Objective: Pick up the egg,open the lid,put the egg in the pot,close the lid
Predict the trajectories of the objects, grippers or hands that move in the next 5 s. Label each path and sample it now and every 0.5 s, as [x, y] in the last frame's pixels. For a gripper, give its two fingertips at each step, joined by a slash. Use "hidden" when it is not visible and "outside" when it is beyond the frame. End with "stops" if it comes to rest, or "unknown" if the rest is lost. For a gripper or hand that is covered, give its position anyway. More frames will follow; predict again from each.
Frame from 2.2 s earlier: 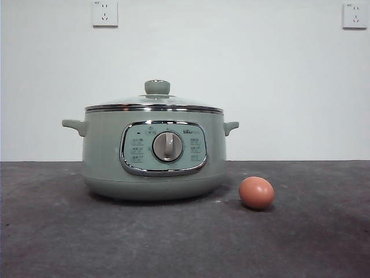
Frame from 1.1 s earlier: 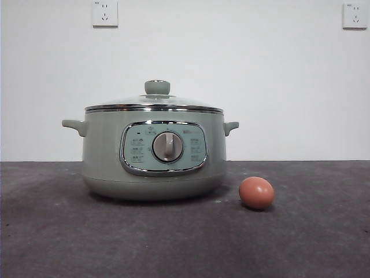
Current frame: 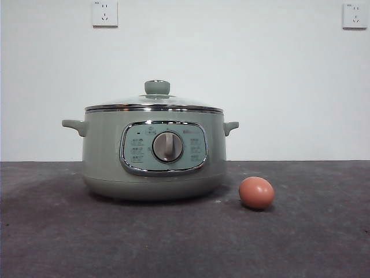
glass pot lid with green knob: [154, 100] [154, 100] [154, 100] [154, 100] [154, 100] [154, 100] [155, 96] [156, 63] hidden hidden hidden
left gripper: outside outside [68, 19]/[95, 0] [96, 48]/[126, 33] [141, 94]/[175, 86] [144, 94]/[173, 89] [147, 88]/[170, 84] [145, 48]/[169, 44] outside outside outside
right gripper: outside outside outside outside outside outside outside outside outside [238, 159]/[286, 171] [238, 190]/[281, 195]

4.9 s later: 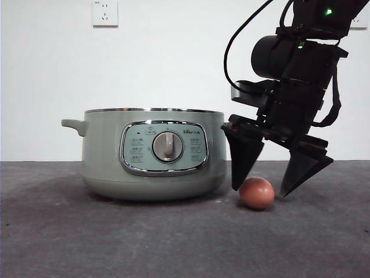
brown egg: [256, 193] [261, 190] [246, 89] [186, 51] hidden hidden hidden hidden hidden hidden hidden
glass pot lid with green knob: hidden hidden hidden hidden hidden hidden hidden hidden [96, 15] [150, 77] [154, 95]
left gripper: outside outside outside outside outside outside outside outside outside [140, 65]/[164, 60] [146, 88]/[169, 84]
right gripper: [235, 190]/[283, 196] [246, 189]/[275, 189] [232, 86]/[261, 89] [169, 66]/[192, 73] [150, 132]/[176, 137] [146, 134]/[181, 138] [158, 45]/[190, 58] [165, 0]/[198, 9] outside outside outside

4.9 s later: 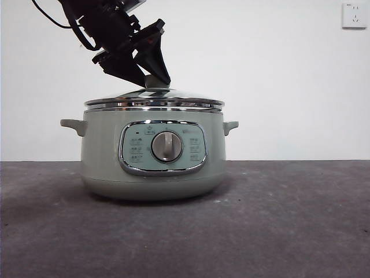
left gripper: [146, 87]/[169, 83] [148, 92]/[170, 89] [148, 93]/[170, 90] [139, 64]/[165, 55] outside outside outside outside outside outside outside

